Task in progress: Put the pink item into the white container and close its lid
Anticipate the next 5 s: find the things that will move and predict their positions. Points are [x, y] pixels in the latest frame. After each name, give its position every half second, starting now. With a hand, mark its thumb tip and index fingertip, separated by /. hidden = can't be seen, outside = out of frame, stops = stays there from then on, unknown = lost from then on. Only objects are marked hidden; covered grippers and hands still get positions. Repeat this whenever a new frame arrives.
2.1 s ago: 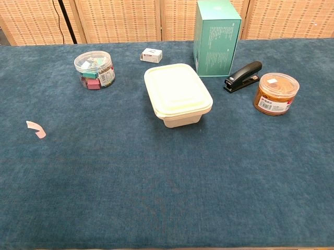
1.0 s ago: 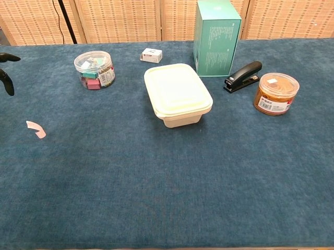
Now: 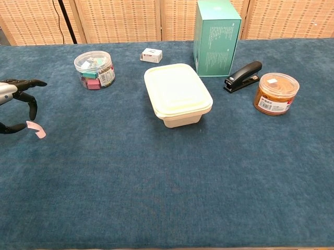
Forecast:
pink sticky note: [37, 129] [37, 129] [38, 130] [35, 116] [59, 83] [109, 65] [153, 74] [169, 85] [164, 85] stops
left robot hand: [26, 125]/[32, 119] [30, 126]/[36, 122] [33, 126]/[35, 124] [32, 110]/[34, 109] [56, 76]/[58, 75] [107, 58]/[109, 57] [150, 68]/[153, 67] [164, 80]/[168, 78] [170, 75]/[192, 54] [168, 69]/[198, 33] [115, 55]/[145, 8]

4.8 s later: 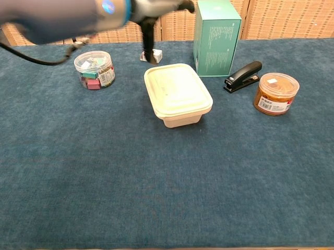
left robot hand: [155, 63]/[192, 11] [54, 43]/[75, 2] outside outside outside outside outside outside outside outside outside
right robot hand: outside outside [333, 23]/[317, 11] [285, 40]/[238, 38] [214, 47]/[174, 50] [160, 55]/[134, 60] [159, 73]/[138, 78] [164, 81]/[145, 85] [182, 78]/[161, 81] [193, 77]/[171, 80] [195, 72]/[171, 75]

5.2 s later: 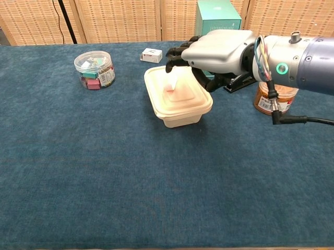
right robot hand: [194, 68]/[168, 72] [192, 106]/[152, 66] [187, 114]/[155, 79] [187, 115]/[158, 83] [192, 117]/[164, 89] [197, 120]/[170, 93] [203, 120]/[176, 93] [205, 118]/[178, 93] [203, 121]/[175, 95] [206, 119]/[180, 94] [202, 123]/[174, 98]

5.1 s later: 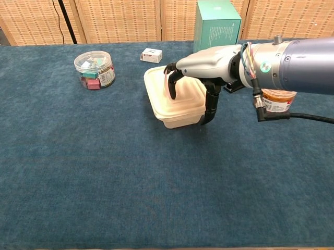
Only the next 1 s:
right robot hand: [201, 124]/[173, 99] [208, 112]/[178, 83] [244, 69]/[219, 29]

